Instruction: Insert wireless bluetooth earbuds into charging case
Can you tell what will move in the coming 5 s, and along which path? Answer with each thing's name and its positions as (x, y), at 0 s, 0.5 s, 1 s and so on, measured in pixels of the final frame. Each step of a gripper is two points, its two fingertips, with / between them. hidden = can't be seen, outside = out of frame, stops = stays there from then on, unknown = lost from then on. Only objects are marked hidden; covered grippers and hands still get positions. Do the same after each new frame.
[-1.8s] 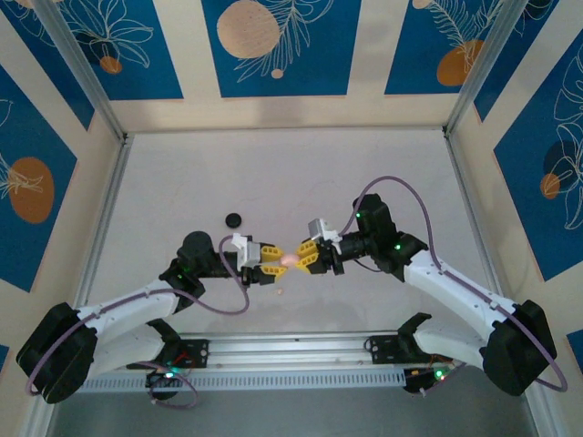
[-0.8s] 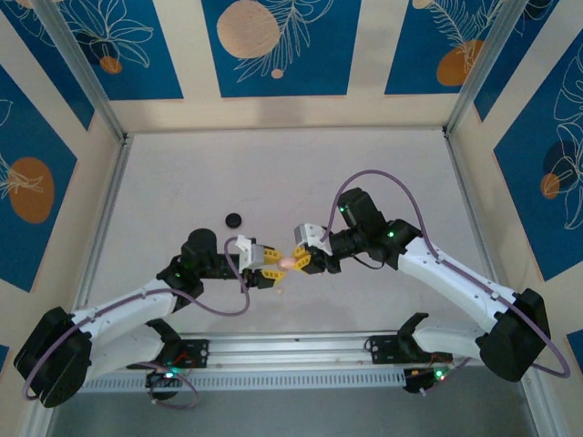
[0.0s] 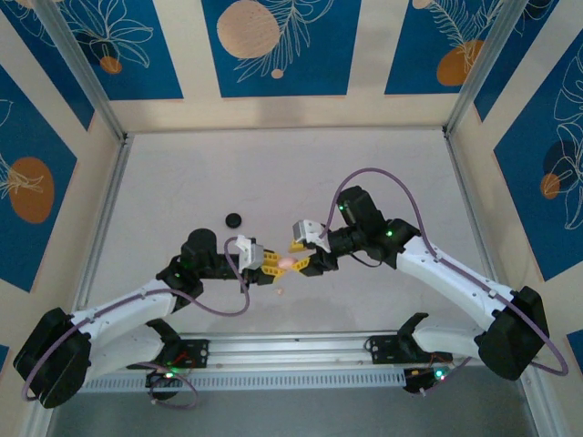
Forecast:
pink charging case: (287, 263) (287, 259) (285, 254) (275, 248) stops
pink earbud: hidden hidden (320, 272) (320, 272) (320, 272) (320, 273) (324, 278) (329, 282) stops
robot's left gripper: (285, 264)/(285, 269) (284, 263)/(285, 269) (281, 255)/(282, 260) (272, 254)/(273, 258) stops
robot's right gripper: (293, 259)/(293, 244) (296, 247)/(298, 233) (300, 237)/(304, 224) (316, 245)/(324, 240) (309, 253)/(319, 249) (312, 263)/(323, 259) (318, 271)/(329, 267) (322, 271)/(334, 266) (319, 271)/(331, 265) (327, 276)/(340, 270) (326, 284)/(340, 278)

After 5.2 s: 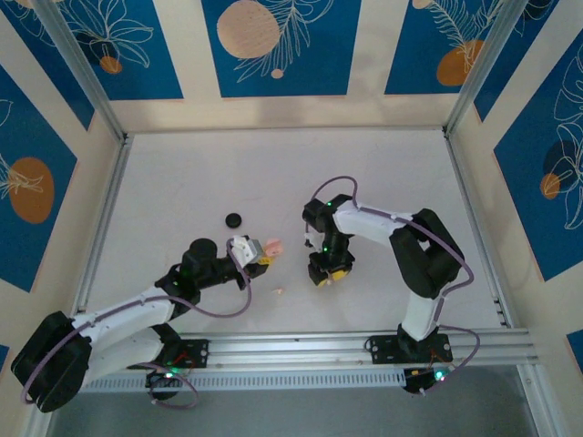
pink charging case: (273, 248) (271, 247) (271, 247) (271, 247) (271, 247) (271, 247) (271, 247) (275, 252) (281, 256) (289, 255) (292, 254)
pink earbud: (329, 282) (329, 282) (329, 282) (327, 284) (326, 286) (324, 287) (324, 289) (324, 289) hidden (298, 248) (296, 249)
robot's left gripper: (270, 253)/(272, 257) (269, 253)/(271, 256) (269, 253)/(271, 256) (269, 253)/(271, 257) (269, 253)/(271, 257) (268, 253)/(270, 256) (268, 253)/(270, 256) (271, 259)/(273, 262) (280, 262)/(281, 265) (289, 260)/(291, 263) (290, 258)/(292, 262)
robot's right gripper: (326, 280)/(340, 274) (322, 275)/(337, 269) (326, 281)/(341, 275) (323, 286)/(338, 282) (327, 277)/(339, 274) (326, 282)/(336, 280) (329, 283)/(336, 281) (329, 271)/(334, 269) (323, 244)/(329, 241) (311, 235)/(315, 231) (303, 242)/(307, 238)

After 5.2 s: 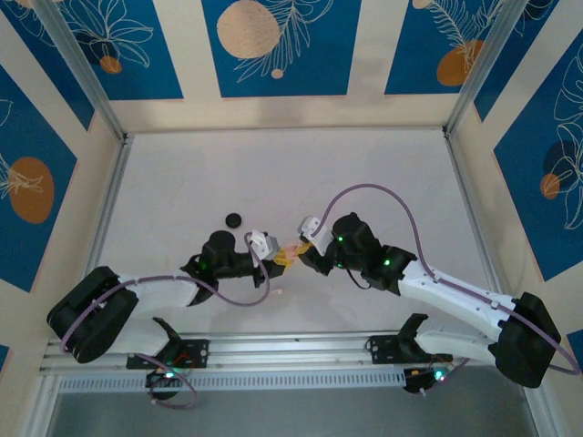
pink charging case: (292, 253) (292, 252) (293, 250) (291, 249) (289, 248) (287, 247) (288, 248) (289, 249) (290, 250) (284, 243) (258, 231)
pink earbud: (294, 250) (294, 252) (297, 253) (296, 251) (295, 250) (294, 249) (295, 251) (296, 253) (296, 258) (286, 264) (276, 259)
robot's left gripper: (291, 257)/(292, 261) (291, 257)/(292, 260) (290, 255)/(292, 258) (287, 251)/(288, 255) (286, 251)/(287, 255) (285, 251)/(286, 254) (283, 253)/(285, 256) (285, 255)/(286, 259) (287, 256)/(288, 260) (283, 249)/(284, 252) (256, 236)/(259, 238)
robot's right gripper: (303, 243)/(307, 238) (302, 247)/(306, 241) (300, 253)/(311, 238) (306, 238)/(317, 231) (299, 240)/(306, 239) (298, 242)/(303, 241) (297, 243)/(301, 242) (300, 242)/(304, 240) (300, 244)/(303, 242) (307, 241)/(313, 238) (297, 242)/(307, 239)

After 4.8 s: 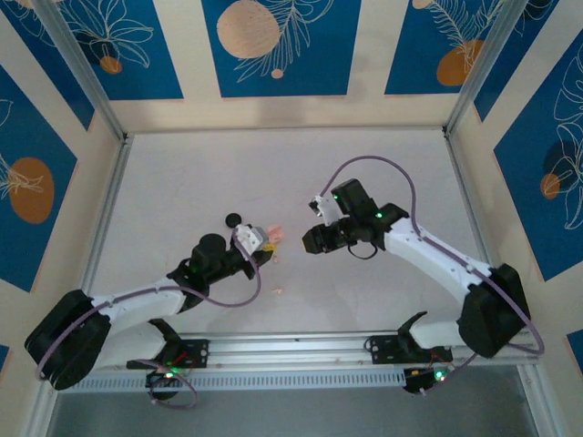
pink charging case: (275, 235) (233, 224) (226, 227) (227, 228) (229, 229) (228, 229) (228, 229) (228, 229) (230, 230) (235, 234) (255, 239)
robot's left gripper: (272, 241)/(274, 244) (232, 231)/(235, 232) (224, 234)/(227, 236) (225, 236)/(228, 238) (227, 236)/(230, 238) (226, 236)/(229, 237) (226, 236)/(229, 237) (226, 236)/(229, 237) (226, 236)/(229, 238) (231, 240)/(234, 242) (259, 251)/(261, 253)
robot's right gripper: (308, 240)/(316, 238) (280, 244)/(290, 240) (277, 256)/(286, 250) (286, 255)/(292, 252) (300, 250)/(312, 243) (284, 250)/(296, 248) (280, 251)/(292, 250) (278, 251)/(287, 251) (280, 251)/(286, 251) (283, 250)/(288, 249) (296, 239)/(301, 239)

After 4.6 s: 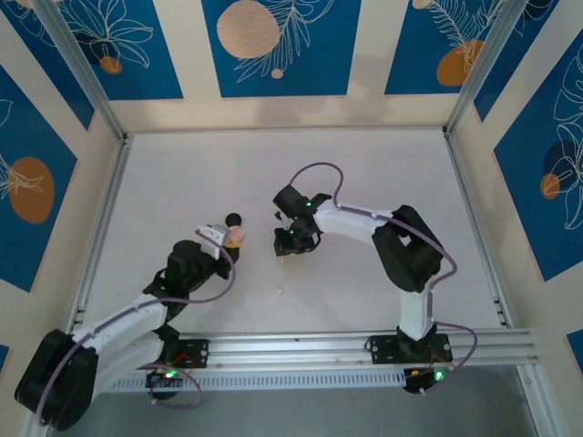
pink charging case: (236, 235) (259, 240) (279, 243) (281, 239) (281, 237) (281, 237) (281, 237) (281, 236) (282, 236) (283, 238) (284, 241)
pink earbud: (282, 259) hidden hidden hidden hidden hidden hidden hidden (287, 236) (287, 238) (288, 242)
robot's left gripper: (234, 241)/(237, 243) (264, 253)/(267, 255) (279, 250)/(281, 253) (282, 246)/(284, 248) (282, 242)/(284, 245) (281, 242)/(283, 245) (281, 241)/(283, 244) (281, 243)/(283, 246) (281, 241)/(283, 244) (283, 245)/(285, 248) (284, 247)/(286, 250)
robot's right gripper: (284, 248)/(290, 248) (300, 237)/(305, 237) (302, 226)/(307, 226) (295, 221)/(300, 222) (293, 222)/(298, 222) (292, 222)/(297, 222) (292, 224)/(297, 224) (289, 227)/(297, 227) (293, 219)/(304, 219) (297, 221)/(303, 221) (294, 230)/(298, 230)

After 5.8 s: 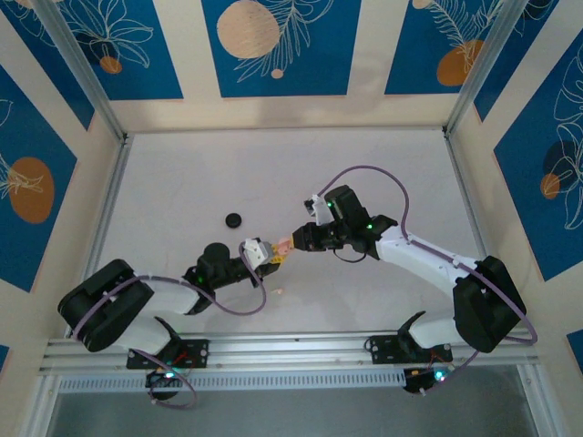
pink charging case: (284, 246) (284, 248) (283, 244) (283, 244) (282, 244) (283, 245) (283, 246) (283, 247) (279, 243) (275, 239) (271, 236)
pink earbud: (288, 247) (288, 248) (287, 245) (286, 245) (286, 245) (286, 246) (286, 247) (286, 249) (282, 245) (278, 241) (274, 238)
robot's left gripper: (283, 252)/(284, 255) (281, 253)/(283, 256) (280, 250)/(282, 253) (280, 249)/(282, 253) (280, 249)/(282, 253) (280, 250)/(282, 253) (280, 249)/(282, 252) (280, 252)/(281, 255) (280, 251)/(282, 254) (280, 253)/(281, 256) (269, 241)/(271, 244)
robot's right gripper: (296, 235)/(299, 236) (296, 238)/(299, 238) (295, 233)/(303, 234) (299, 232)/(303, 233) (295, 236)/(298, 236) (295, 238)/(300, 239) (295, 235)/(298, 235) (295, 241)/(298, 242) (296, 234)/(299, 234) (291, 242)/(293, 242) (290, 246)/(298, 246)

